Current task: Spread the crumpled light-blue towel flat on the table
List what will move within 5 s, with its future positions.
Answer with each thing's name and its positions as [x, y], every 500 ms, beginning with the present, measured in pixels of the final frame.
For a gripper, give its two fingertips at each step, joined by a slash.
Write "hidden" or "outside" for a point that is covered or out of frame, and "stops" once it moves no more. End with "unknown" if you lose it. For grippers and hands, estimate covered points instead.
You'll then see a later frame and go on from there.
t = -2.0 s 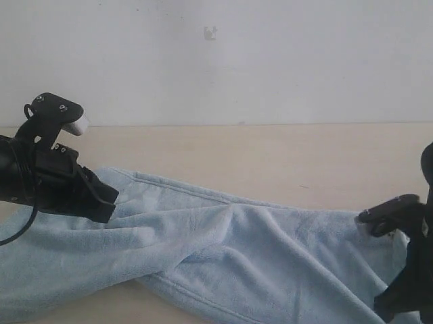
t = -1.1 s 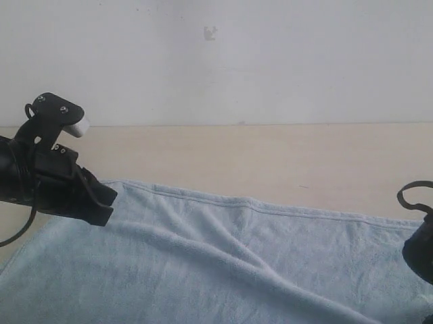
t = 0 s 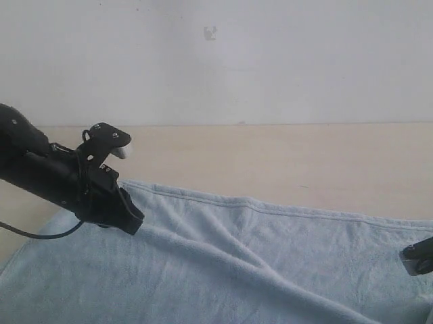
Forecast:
light-blue towel: [208, 265] [208, 265] [208, 265] [208, 263] [207, 262] [207, 260] [207, 259] [210, 257] [218, 253] [227, 249] [227, 246]
robot's left gripper: [135, 217]/[136, 218] [136, 217]/[138, 218] [101, 160]/[103, 161] [79, 174]/[81, 174] [68, 183]/[70, 183] [60, 139]/[62, 139] [102, 226]/[104, 227] [98, 212]/[100, 213] [125, 188]/[128, 188] [106, 168]/[108, 169] [98, 197]/[100, 198]
robot's right gripper: outside outside outside [416, 306]/[417, 306] [370, 296]/[370, 296] [379, 198]/[379, 198] outside [426, 231]/[426, 231] [413, 225]/[413, 225] [395, 188]/[395, 188] [405, 173]/[405, 173]

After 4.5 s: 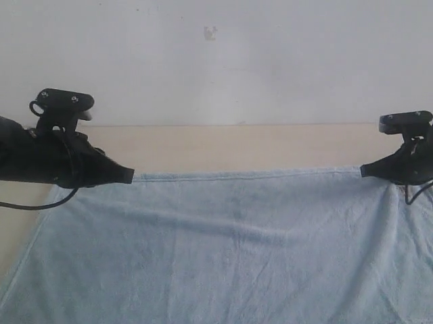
light-blue towel: [227, 249] [227, 246] [227, 244] [227, 234] [227, 229] stops
robot's left gripper: [106, 168]/[108, 169] [98, 197]/[100, 198] [87, 189]/[89, 190] [92, 170]/[94, 171] [98, 86]/[100, 86] outside outside outside stops
robot's right gripper: [395, 188]/[395, 188] [405, 173]/[405, 173] [408, 185]/[409, 185] [397, 174]/[397, 174] [422, 128]/[422, 128] [407, 165]/[407, 165] outside outside outside outside outside

